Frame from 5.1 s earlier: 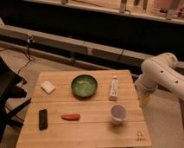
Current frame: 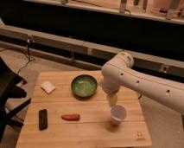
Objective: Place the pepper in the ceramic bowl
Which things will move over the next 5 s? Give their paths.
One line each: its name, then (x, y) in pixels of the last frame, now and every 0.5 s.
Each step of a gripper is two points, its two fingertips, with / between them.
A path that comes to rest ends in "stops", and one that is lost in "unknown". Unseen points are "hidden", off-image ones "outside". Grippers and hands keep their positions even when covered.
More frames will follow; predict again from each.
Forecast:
robot gripper: (112, 107)/(104, 93) (109, 108)/(100, 94) (107, 109)/(96, 96) (104, 111)/(93, 97) (102, 112)/(89, 98) (99, 114)/(85, 100) (96, 115)/(82, 101) (94, 116)/(78, 103) (91, 118)/(74, 104) (88, 119)/(71, 105) (86, 121)/(67, 107)

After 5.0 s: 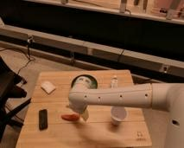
red pepper: (71, 117) (71, 117) (72, 118) (73, 118) (73, 118) (74, 119) (75, 119) (75, 119) (76, 119) stops
robot gripper: (86, 121)/(67, 107) (85, 121)/(68, 108) (84, 121)/(69, 110) (83, 121)/(70, 111) (83, 121)/(71, 112) (82, 121)/(72, 114) (81, 121)/(73, 115) (81, 121)/(74, 116) (80, 122)/(75, 118) (79, 122)/(75, 119) (79, 121)/(76, 119)

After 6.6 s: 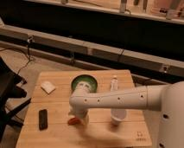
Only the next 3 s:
red pepper: (77, 120) (77, 120) (77, 120) (77, 121) (77, 121) (78, 115) (80, 112)
robot gripper: (86, 127)/(69, 114) (87, 125)/(69, 113) (87, 125)/(70, 114) (84, 126)/(72, 117) (82, 121)/(75, 118) (83, 116)/(76, 113) (84, 113)/(77, 110)

